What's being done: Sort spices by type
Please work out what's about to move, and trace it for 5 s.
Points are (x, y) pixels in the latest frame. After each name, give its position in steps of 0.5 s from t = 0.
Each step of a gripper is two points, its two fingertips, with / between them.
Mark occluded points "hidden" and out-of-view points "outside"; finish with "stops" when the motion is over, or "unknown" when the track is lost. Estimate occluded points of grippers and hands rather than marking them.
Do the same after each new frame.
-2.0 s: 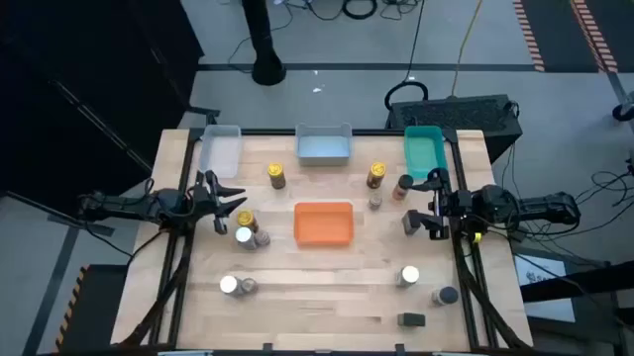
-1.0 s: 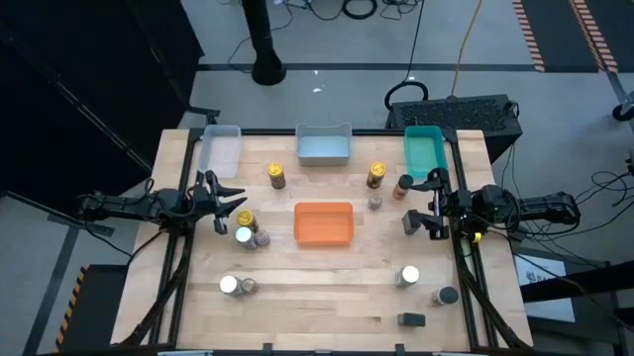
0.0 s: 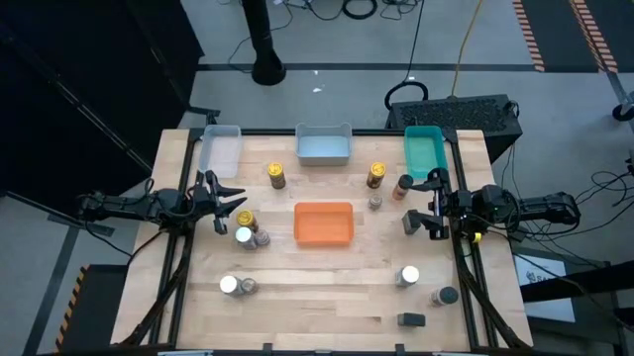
robot's left gripper: (245, 192)/(247, 199) (245, 192)/(247, 199) (243, 191)/(244, 198) (232, 204)/(230, 212) (251, 196)/(250, 203) (255, 189)/(253, 196) (255, 189)/(254, 197) (268, 184)/(270, 192) (269, 185)/(270, 193) (266, 176)/(268, 184) (265, 174)/(268, 182)
robot's right gripper: (410, 212)/(409, 189) (410, 212)/(409, 189) (414, 205)/(413, 183) (401, 184)/(405, 165) (376, 172)/(386, 157) (377, 173)/(389, 159) (384, 181)/(397, 170) (379, 191)/(393, 183) (375, 189)/(389, 180) (362, 186)/(376, 179) (357, 210)/(373, 203)

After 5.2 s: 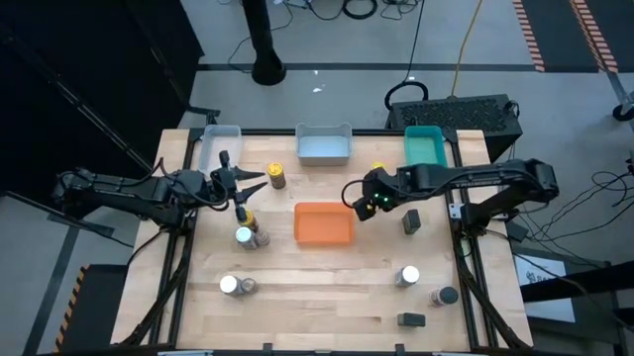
robot's left gripper: (265, 174)/(268, 182) (265, 174)/(268, 182) (265, 174)/(268, 182) (265, 174)/(268, 183) (265, 175)/(268, 183) (265, 175)/(268, 183) (265, 175)/(268, 183) (265, 174)/(268, 182) (257, 160)/(261, 168) (246, 153)/(250, 161) (246, 153)/(250, 161)
robot's right gripper: (359, 209)/(374, 202) (373, 205)/(390, 194) (364, 201)/(380, 191) (366, 201)/(381, 193) (368, 205)/(383, 196) (366, 206)/(381, 198) (369, 204)/(377, 200) (366, 201)/(374, 196) (339, 155)/(346, 150) (340, 139)/(344, 132) (333, 139)/(338, 132)

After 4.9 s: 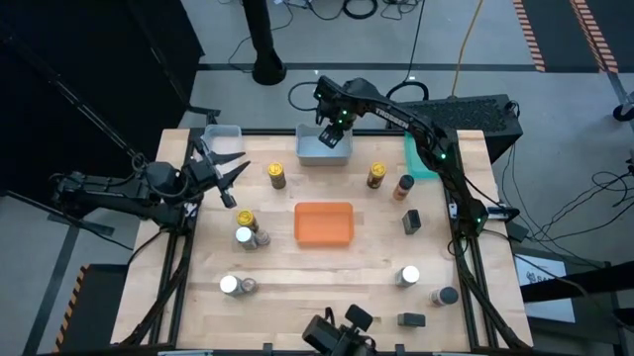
robot's left gripper: (246, 153)/(250, 161) (246, 153)/(250, 162) (246, 154)/(251, 162) (246, 154)/(251, 162) (247, 154)/(251, 163) (259, 182)/(260, 191) (269, 199)/(271, 207) (276, 188)/(278, 195) (270, 160)/(273, 170) (277, 156)/(281, 175) (276, 156)/(281, 173)
robot's right gripper: (334, 136)/(339, 130) (334, 145)/(338, 138) (336, 150)/(340, 143) (335, 151)/(342, 139) (329, 135)/(336, 124) (309, 175)/(311, 163) (351, 172)/(356, 162) (373, 149)/(380, 142) (365, 159)/(372, 151) (364, 168)/(369, 160) (365, 169)/(370, 161)

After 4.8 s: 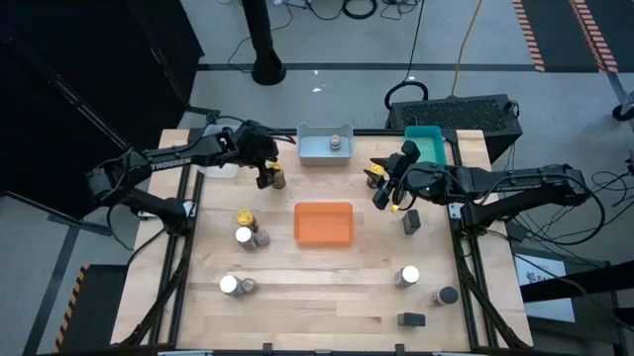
spice jar with yellow lid: (276, 176) (275, 175) (274, 175) (274, 174) (281, 184) (293, 200) (305, 216) (306, 210) (305, 207) (306, 210) (306, 213)
robot's left gripper: (275, 154)/(280, 172) (274, 160)/(278, 177) (272, 160)/(276, 178) (271, 162)/(275, 176) (275, 155)/(278, 169) (297, 175)/(297, 192) (305, 204)/(306, 220) (305, 195)/(307, 210) stops

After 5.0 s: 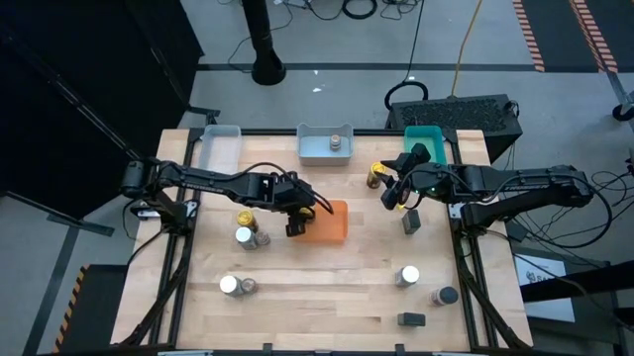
robot's left gripper: (306, 199)/(308, 215) (304, 200)/(306, 217) (300, 194)/(301, 215) (302, 181)/(303, 204) (279, 169)/(283, 193) stops
robot's right gripper: (375, 172)/(381, 164) (375, 172)/(381, 164) (375, 171)/(381, 163) (370, 193)/(375, 185) (401, 252)/(411, 249) (415, 268)/(430, 266) (412, 267)/(428, 264) (399, 276)/(418, 276) (406, 270)/(427, 271) (398, 278)/(420, 276) (403, 277)/(415, 276)

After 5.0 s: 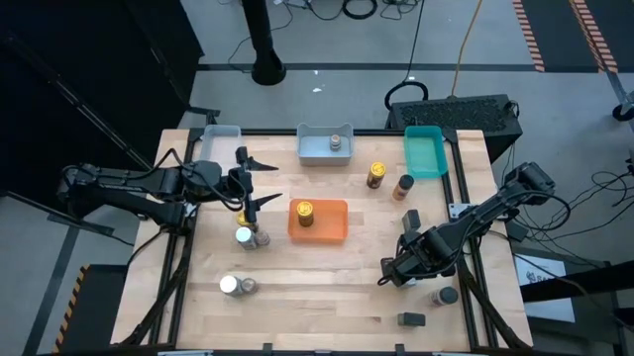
spice jar with white lid: (408, 278) (398, 215) (388, 151) (409, 136) (425, 125) (423, 132) (417, 133) stops
robot's right gripper: (403, 277)/(415, 276) (393, 244)/(406, 242) (388, 151)/(399, 148) (410, 127)/(420, 125) (423, 123)/(433, 120) (419, 130)/(429, 127) (413, 131)/(423, 128) (412, 132)/(424, 128) (425, 119)/(433, 116) (427, 127)/(427, 127) (418, 125)/(418, 125)

